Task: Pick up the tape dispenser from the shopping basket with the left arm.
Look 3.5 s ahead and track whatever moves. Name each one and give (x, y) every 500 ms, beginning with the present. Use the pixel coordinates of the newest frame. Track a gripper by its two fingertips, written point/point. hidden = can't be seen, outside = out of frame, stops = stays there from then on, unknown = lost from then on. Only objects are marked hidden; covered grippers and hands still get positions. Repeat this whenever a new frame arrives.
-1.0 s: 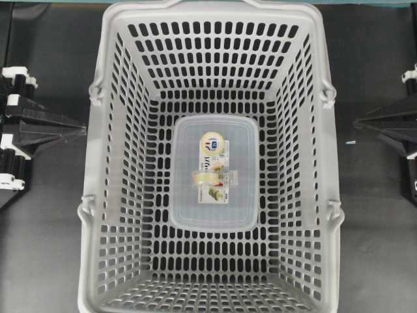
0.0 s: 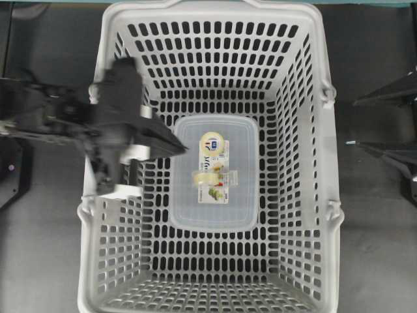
clear tape dispenser with yellowish tape: (215, 178) (215, 178) (215, 178) (217, 173) (221, 163) (222, 162) (222, 165) (223, 167)
left gripper: (187, 149)/(186, 152) (200, 152)/(198, 177) (210, 155)/(208, 196) (210, 157)/(209, 185) (213, 155)/(213, 170) (214, 154)/(214, 169) (214, 156)/(214, 171) (215, 158)/(214, 173)
right gripper: (353, 103)/(356, 144) (357, 104)/(362, 146) (361, 104)/(367, 147) stops

